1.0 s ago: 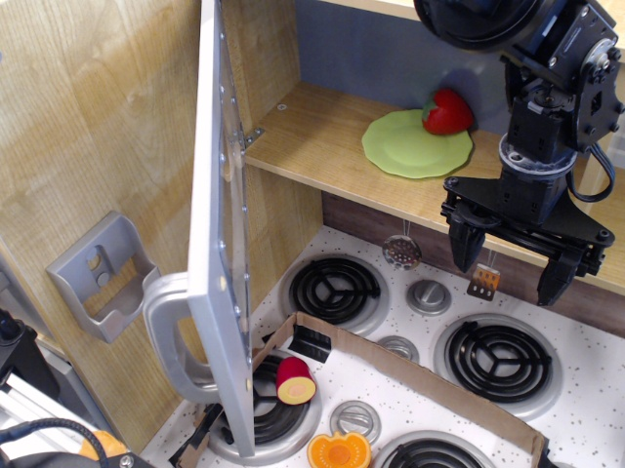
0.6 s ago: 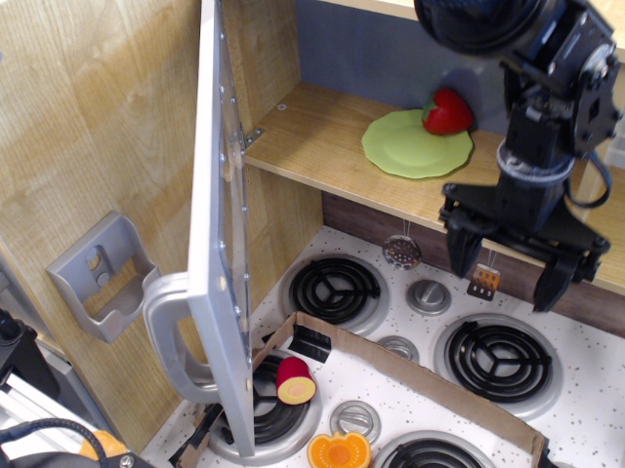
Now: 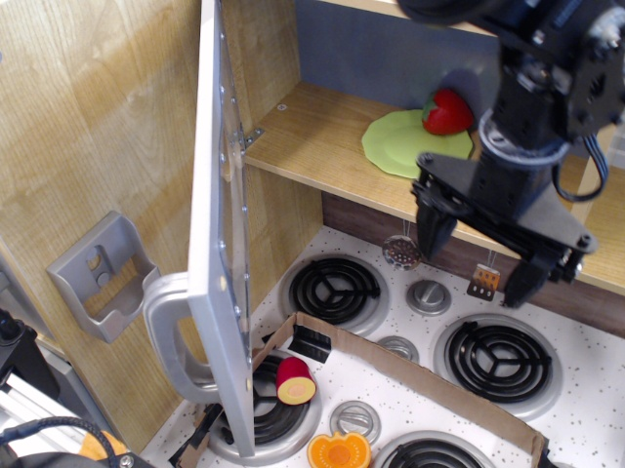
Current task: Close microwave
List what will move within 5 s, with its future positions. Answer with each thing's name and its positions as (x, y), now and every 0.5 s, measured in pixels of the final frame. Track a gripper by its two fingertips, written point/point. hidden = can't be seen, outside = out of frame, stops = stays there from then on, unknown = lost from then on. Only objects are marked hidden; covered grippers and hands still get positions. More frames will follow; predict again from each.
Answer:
grey microwave door: (221, 210) (221, 210) (221, 210) (221, 210) (221, 210) (222, 210) (248, 207) (299, 199) (356, 180) (389, 156) (403, 138)
black robot gripper: (427, 259)/(511, 306) (353, 187)/(429, 248) (270, 103)/(340, 175) (164, 97)/(230, 173) (55, 133)/(119, 212) (41, 221)/(106, 295) (110, 228)/(169, 292) (194, 222)/(246, 277) (279, 199)/(330, 251) (333, 179)/(383, 228) (371, 155)/(419, 204)

